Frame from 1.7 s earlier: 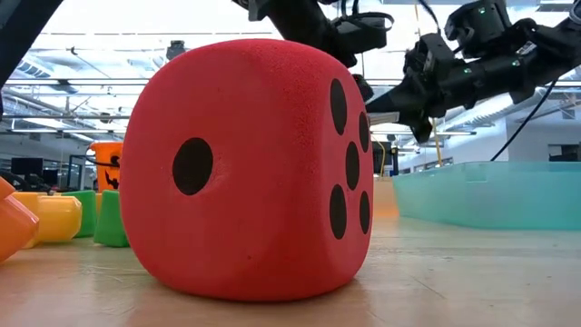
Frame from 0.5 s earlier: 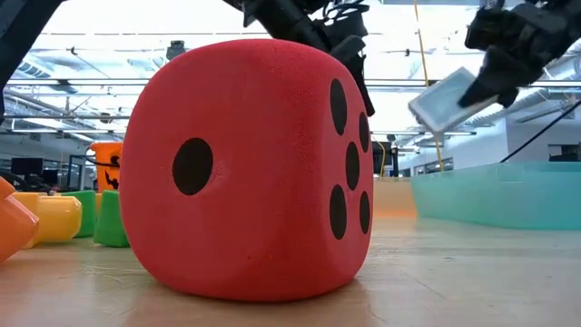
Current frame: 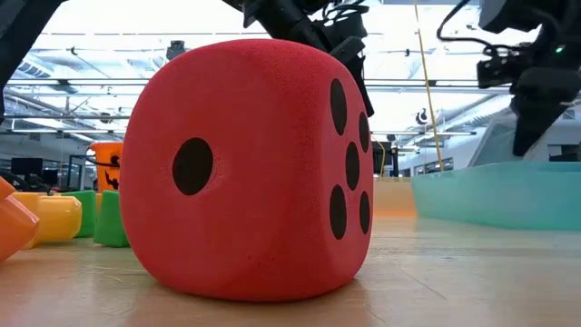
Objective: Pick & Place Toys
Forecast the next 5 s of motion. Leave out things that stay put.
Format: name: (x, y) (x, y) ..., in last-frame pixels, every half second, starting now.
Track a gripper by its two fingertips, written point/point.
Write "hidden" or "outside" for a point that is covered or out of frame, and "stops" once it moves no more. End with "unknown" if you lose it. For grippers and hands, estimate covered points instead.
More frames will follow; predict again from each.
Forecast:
clear plastic case: (505, 154) (499, 170) (493, 186) (499, 207) (505, 216) stops
robot's left gripper: (353, 101)/(372, 95) (352, 103)/(371, 96) (349, 106)/(367, 100) (350, 106)/(368, 99) (313, 91)/(330, 73) (249, 92)/(261, 60) (180, 147)/(190, 147) (192, 174)/(178, 195) (188, 195)/(174, 213) (197, 198)/(194, 205) (198, 197)/(198, 205)
robot's right gripper: (518, 150)/(518, 150) (500, 159)/(499, 160) (490, 161)/(486, 165) (448, 151)/(448, 147) (424, 107)/(425, 108) (409, 88)/(410, 90) (405, 102)/(406, 102) stops

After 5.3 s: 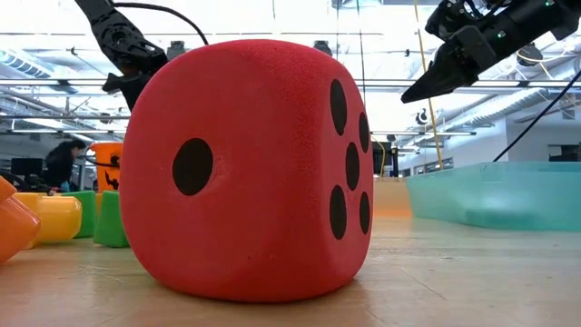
robot's left gripper: (200, 199)/(200, 205) (204, 181)/(204, 184) (260, 91)/(263, 94) (280, 81)/(283, 87) (270, 87)/(272, 95) (274, 81)/(276, 89) (284, 71)/(288, 77) (287, 70)/(290, 75) (284, 66)/(297, 69) (263, 94)/(280, 89) (268, 106)/(284, 93)
robot's right gripper: (404, 97)/(403, 100) (404, 97)/(403, 100) (367, 86)/(368, 98) (294, 62)/(297, 89) (280, 80)/(285, 101) (287, 72)/(293, 99) (284, 63)/(288, 91) (283, 73)/(286, 89) (293, 83)/(295, 91) (335, 141)/(338, 144) (363, 183)/(370, 186)

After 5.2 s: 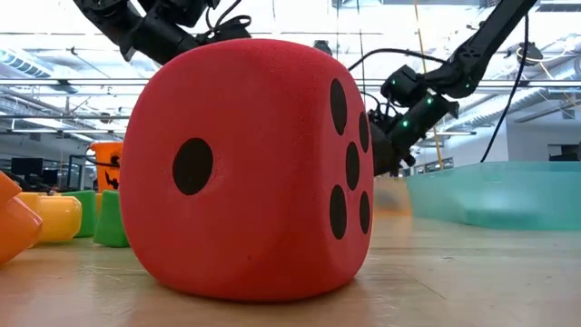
small dark toy: (381, 199) (400, 203) stops
small red toy: hidden hidden hidden hidden hidden hidden hidden (356, 106) (375, 158) hidden hidden
robot's left gripper: (268, 105)/(285, 92) (259, 162)/(276, 163) (256, 196)/(273, 202) (269, 199)/(275, 200) (319, 124)/(325, 120) (335, 93)/(341, 88) (332, 99)/(338, 94) (318, 98)/(332, 81) (313, 104)/(332, 86) (299, 104)/(322, 89) (223, 167)/(259, 161)
robot's right gripper: (359, 172)/(368, 176) (344, 113)/(350, 124) (340, 103)/(344, 115) (339, 102)/(342, 113) (357, 116)/(348, 124) (339, 108)/(331, 119) (336, 111)/(333, 115) (354, 113)/(352, 116) (382, 160)/(385, 160) (383, 160)/(393, 162) (373, 98)/(377, 108)

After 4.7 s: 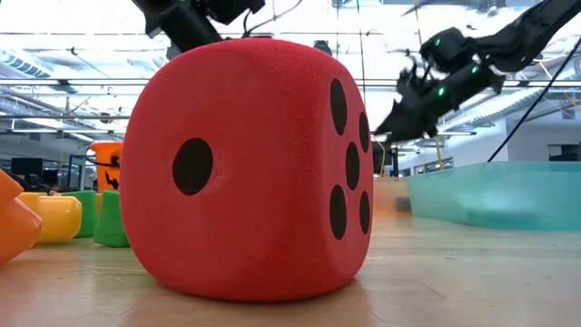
robot's left gripper: (265, 127)/(291, 116) (214, 188)/(253, 184) (185, 206)/(225, 205) (206, 202)/(219, 202) (315, 121)/(324, 112) (329, 102)/(337, 92) (333, 96)/(340, 85) (339, 85)/(346, 73) (339, 86)/(348, 70) (333, 92)/(352, 57) (330, 95)/(350, 65)
robot's right gripper: (376, 133)/(385, 141) (372, 98)/(376, 107) (374, 101)/(376, 109) (374, 105)/(377, 112) (372, 101)/(371, 110) (349, 99)/(340, 112) (352, 68)/(335, 91) (347, 71)/(334, 88) (343, 76)/(338, 83) (362, 112)/(362, 115) (392, 160)/(397, 159)

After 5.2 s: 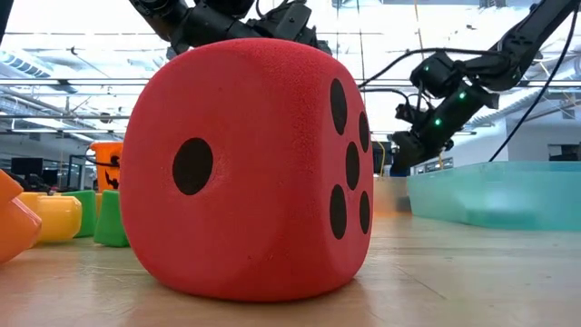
blue toy block: hidden hidden hidden (123, 203) (114, 209) (113, 209) (117, 202) stops
robot's left gripper: (331, 94)/(349, 67) (246, 130)/(266, 115) (132, 162)/(165, 161) (131, 192)/(174, 187) (145, 189)/(185, 187) (107, 185)/(154, 180) (143, 199)/(184, 196) (135, 199)/(174, 197) (136, 202)/(168, 203) (145, 199)/(170, 199) (250, 135)/(271, 122)
robot's right gripper: (394, 170)/(402, 169) (386, 141)/(399, 141) (381, 127)/(391, 130) (381, 127)/(391, 130) (381, 127)/(391, 130) (381, 127)/(391, 130) (381, 127)/(391, 130) (381, 127)/(391, 130) (381, 127)/(391, 130) (381, 127)/(391, 130) (377, 116)/(380, 125)

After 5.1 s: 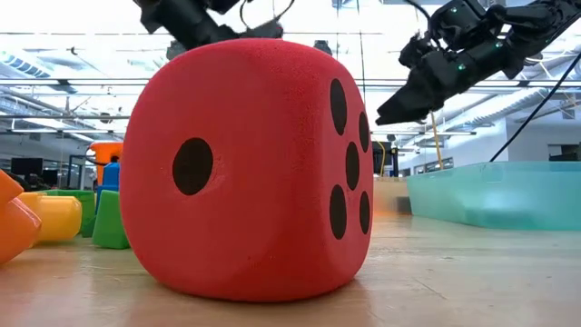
teal toy block: hidden (312, 54) (305, 50) (303, 49) hidden hidden hidden (380, 191) (386, 194) stops
robot's left gripper: (277, 114)/(295, 94) (309, 61)/(315, 16) (306, 57)/(312, 9) (304, 57)/(308, 5) (312, 64)/(319, 11) (318, 67)/(328, 28) (310, 79)/(327, 50) (293, 102)/(310, 79) (250, 136)/(239, 133) (233, 204)/(218, 212) (209, 162)/(211, 159)
robot's right gripper: (379, 111)/(377, 122) (360, 83)/(343, 72) (312, 61)/(301, 49) (309, 62)/(304, 55) (313, 79)/(309, 76) (351, 125)/(350, 122) (369, 158)/(370, 157) (368, 148)/(375, 145) (369, 102)/(368, 106) stops

